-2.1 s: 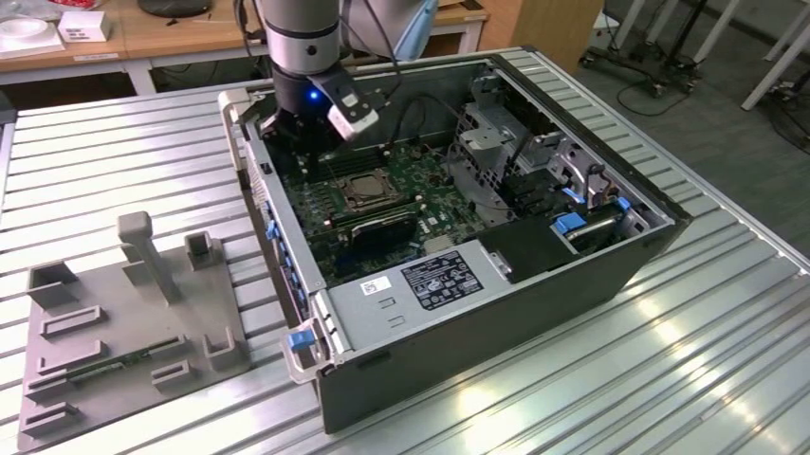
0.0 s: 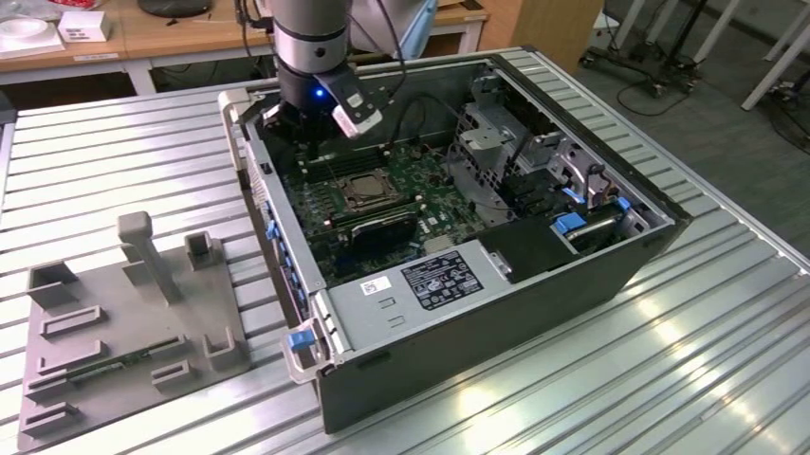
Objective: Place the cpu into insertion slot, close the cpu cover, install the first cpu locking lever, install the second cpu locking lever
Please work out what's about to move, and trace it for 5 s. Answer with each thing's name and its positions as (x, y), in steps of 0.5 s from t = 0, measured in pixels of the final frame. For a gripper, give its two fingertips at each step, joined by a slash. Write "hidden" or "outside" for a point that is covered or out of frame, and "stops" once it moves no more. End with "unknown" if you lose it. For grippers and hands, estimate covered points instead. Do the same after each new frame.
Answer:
gripper: (314, 158)/(313, 159) (320, 157)/(319, 157) (327, 155)/(327, 155) (337, 153)/(337, 153) (341, 152)/(341, 152) (343, 152)/(343, 152) (348, 151)/(348, 151) stops

